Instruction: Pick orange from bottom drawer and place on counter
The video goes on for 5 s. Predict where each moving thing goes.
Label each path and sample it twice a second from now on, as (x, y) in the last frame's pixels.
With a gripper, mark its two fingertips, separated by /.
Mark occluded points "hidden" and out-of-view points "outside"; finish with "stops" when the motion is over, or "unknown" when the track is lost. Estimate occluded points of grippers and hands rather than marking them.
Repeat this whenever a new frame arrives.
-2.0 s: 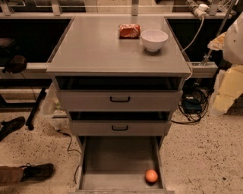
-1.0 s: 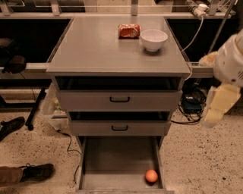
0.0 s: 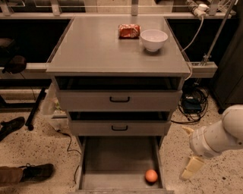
robot gripper: (182, 127)/(183, 179) (182, 124)/(181, 175) (180, 124)/(178, 174) (176, 132)/(174, 178) (171, 139)/(170, 181) (166, 146)/(166, 185) (160, 152)/(161, 189) (157, 152)/(159, 188) (154, 151)/(157, 187) (154, 151)/(157, 185) (153, 150)/(156, 184)

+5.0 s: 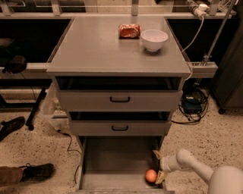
orange: (151, 176) (151, 176) (151, 176) (151, 176) (151, 176) (151, 175) (151, 174) (151, 174) (151, 174) (150, 171) (147, 168)
robot gripper: (153, 150)/(156, 184) (153, 151)/(156, 184) (151, 153)/(155, 185) (148, 154)/(152, 186) (145, 155)/(149, 186) (146, 160)/(149, 186) (147, 164)/(148, 185) (147, 165)/(148, 183) (147, 166)/(148, 183) (146, 163)/(148, 180) (141, 160)/(146, 178)

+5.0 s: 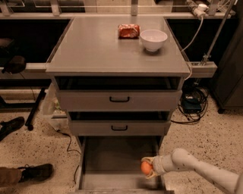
orange: (147, 168) (144, 162) (142, 156) (140, 151) (137, 142) (121, 125) (103, 97) (95, 94) (98, 89) (102, 73) (105, 59)
robot gripper: (141, 160)/(146, 178) (137, 154)/(142, 172) (135, 148)/(139, 166) (133, 142)/(137, 161) (129, 133)/(132, 152) (111, 115)/(117, 136) (92, 86)/(99, 109) (84, 83)/(92, 106) (87, 79)/(94, 102) (92, 62)/(98, 85) (98, 47)/(101, 71)

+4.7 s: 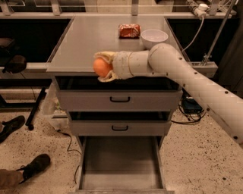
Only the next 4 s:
orange: (103, 67) (106, 54) (106, 50) (106, 50) (105, 50) (107, 52) (105, 52) (103, 52) (102, 52)
robot gripper: (94, 56)/(99, 79) (99, 42)/(102, 68) (100, 38)/(102, 63) (100, 39)/(100, 62) (98, 41)/(99, 62) (100, 42)/(101, 63) (103, 38)/(105, 70) (107, 33)/(110, 77) (112, 31)/(114, 76)

